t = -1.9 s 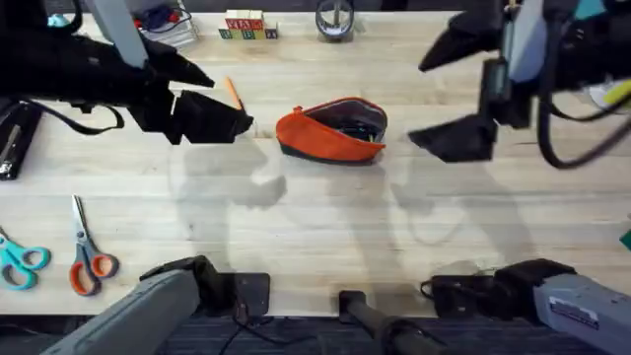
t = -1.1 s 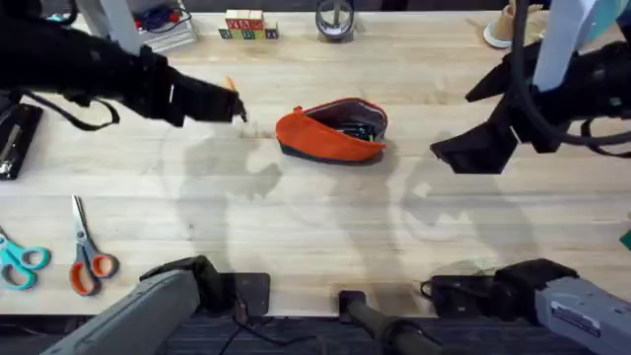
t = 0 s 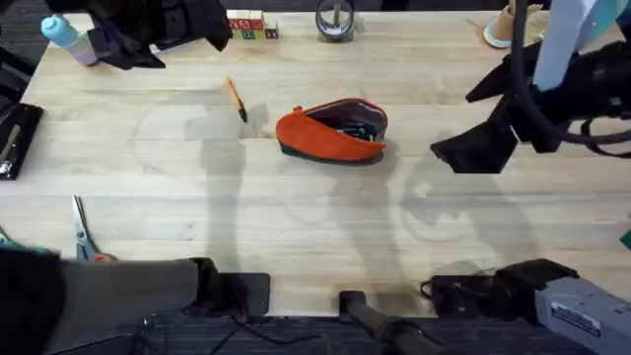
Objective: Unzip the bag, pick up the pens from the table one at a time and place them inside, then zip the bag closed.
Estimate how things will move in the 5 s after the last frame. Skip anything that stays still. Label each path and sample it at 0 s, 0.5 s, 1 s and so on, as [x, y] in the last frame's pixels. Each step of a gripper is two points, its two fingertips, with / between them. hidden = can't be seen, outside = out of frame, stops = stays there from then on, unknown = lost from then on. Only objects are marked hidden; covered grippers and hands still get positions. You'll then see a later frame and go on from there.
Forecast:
orange pen with black tip: [237, 100] [237, 100] [237, 100] [237, 100] [233, 100] [224, 102] [221, 103] [219, 86] [216, 65] [215, 51] [219, 48]
robot's left gripper: [164, 61]/[215, 44] [187, 77]/[230, 61] [209, 93]/[246, 78] [213, 99]/[248, 85] [211, 102]/[237, 93] [224, 98]/[224, 98] [224, 98]/[224, 98] [217, 82]/[217, 82] [214, 66]/[214, 66] [209, 38]/[209, 38] [215, 32]/[215, 32]

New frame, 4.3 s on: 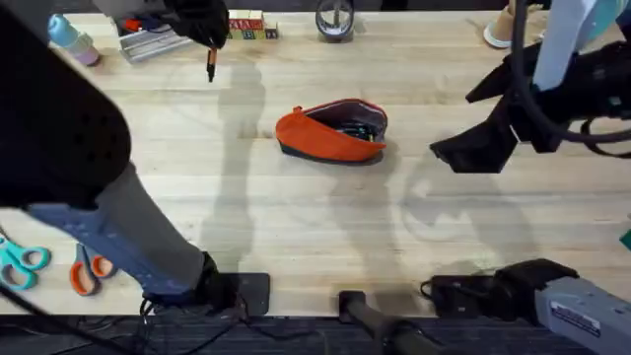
orange pen with black tip: [214, 52] [217, 50] [225, 48] [250, 52] [275, 55] [313, 66] [336, 81] [346, 93] [348, 103] [348, 113] [348, 122]
robot's left gripper: [215, 42]/[215, 42] [209, 33]/[209, 33] [231, 34]/[231, 34] [263, 38]/[263, 38] [279, 52]/[279, 52] [317, 65]/[317, 65] [339, 83]/[339, 83] [351, 94]/[351, 94] [353, 102]/[353, 102] [354, 112]/[354, 112] [355, 121]/[355, 121]

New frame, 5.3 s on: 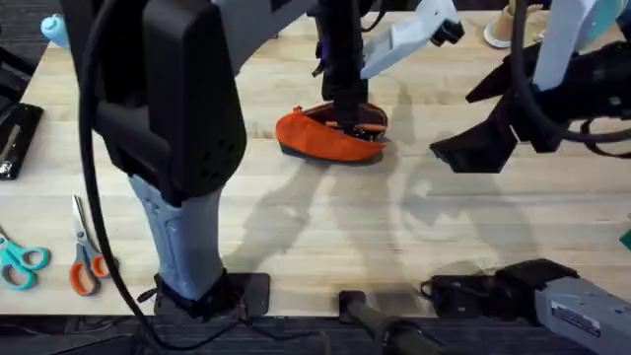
robot's left gripper: [353, 125]/[353, 125] [350, 127]/[350, 127] [350, 110]/[349, 145] [353, 106]/[353, 142] [354, 60]/[361, 109] [329, 19]/[343, 81] [279, 49]/[301, 112] [252, 67]/[282, 129] [245, 68]/[276, 128] [243, 67]/[266, 122] [242, 75]/[259, 125]

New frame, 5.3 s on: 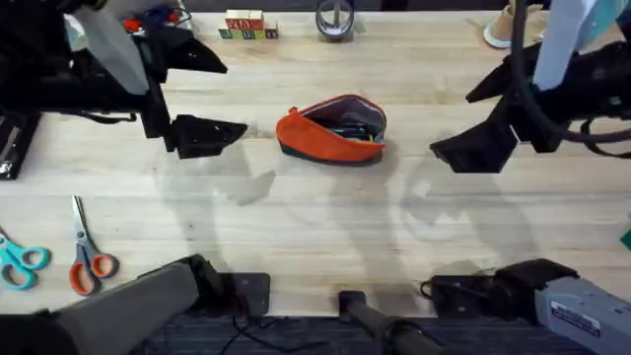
robot's right gripper: [433, 142]/[467, 98] [433, 142]/[467, 98] [433, 142]/[467, 98] [433, 142]/[467, 98] [433, 141]/[467, 97] [425, 107]/[468, 74] [411, 82]/[459, 59] [367, 69]/[415, 42] [332, 71]/[376, 46] [326, 66]/[370, 43] [290, 56]/[335, 28]

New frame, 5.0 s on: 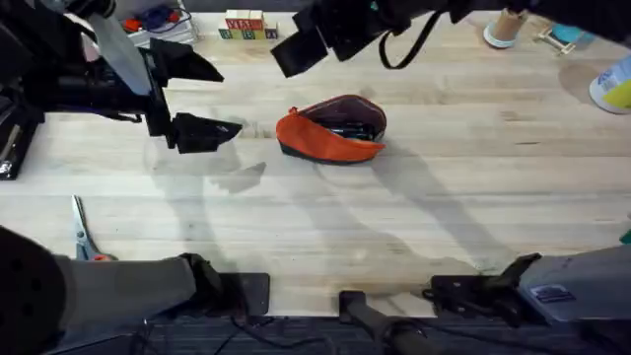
robot's right gripper: [290, 56]/[335, 28] [274, 69]/[317, 44] [275, 85]/[316, 59] [277, 100]/[316, 76] [278, 101]/[316, 80] [279, 114]/[314, 94] [284, 111]/[308, 98] [283, 118]/[300, 108] [284, 117]/[296, 110] [279, 110]/[292, 103] [283, 115]/[295, 108]

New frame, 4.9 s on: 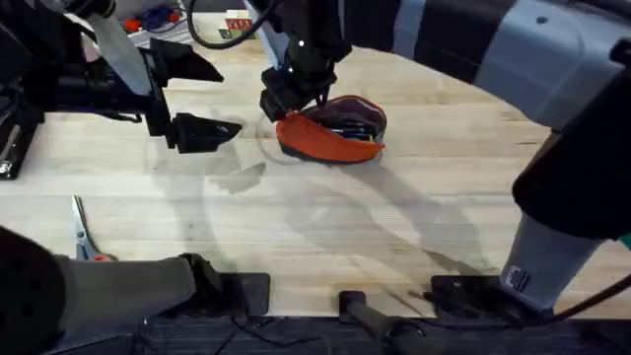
robot's left gripper: [223, 80]/[240, 122] [223, 80]/[240, 122] [223, 80]/[240, 122] [223, 80]/[240, 122] [228, 85]/[242, 123] [248, 92]/[257, 126] [273, 88]/[278, 128] [277, 90]/[282, 129] [280, 91]/[284, 128] [283, 98]/[288, 130] [284, 97]/[289, 129]

